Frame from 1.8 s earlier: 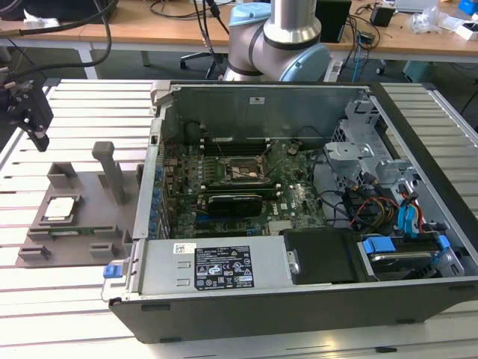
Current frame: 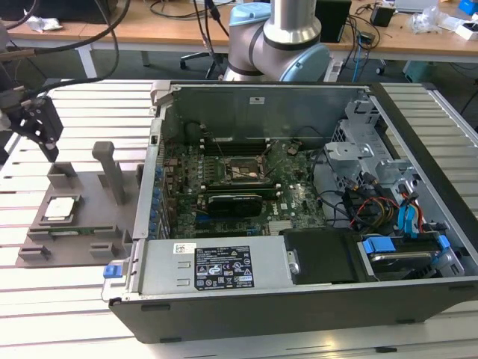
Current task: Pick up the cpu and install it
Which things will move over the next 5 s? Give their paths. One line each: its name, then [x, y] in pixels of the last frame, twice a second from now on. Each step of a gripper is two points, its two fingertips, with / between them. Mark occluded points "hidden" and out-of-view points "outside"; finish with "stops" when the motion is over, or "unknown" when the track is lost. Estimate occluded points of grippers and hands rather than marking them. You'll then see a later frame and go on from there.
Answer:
gripper: [55, 161]/[9, 163] [60, 166]/[16, 169] [63, 172]/[19, 174] [65, 177]/[22, 179] [69, 186]/[27, 188] [70, 187]/[28, 190] [71, 189]/[29, 191] [72, 191]/[31, 194] [73, 193]/[32, 196] [74, 195]/[34, 197] [75, 197]/[35, 199]

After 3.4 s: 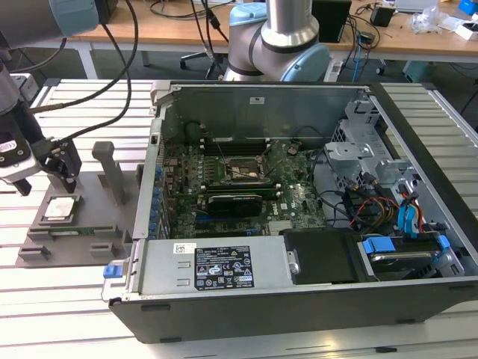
gripper: [72, 191]/[31, 193] [73, 193]/[32, 195] [74, 195]/[34, 197] [75, 196]/[35, 199] [75, 198]/[36, 200] [76, 199]/[37, 202] [77, 201]/[38, 203] stops

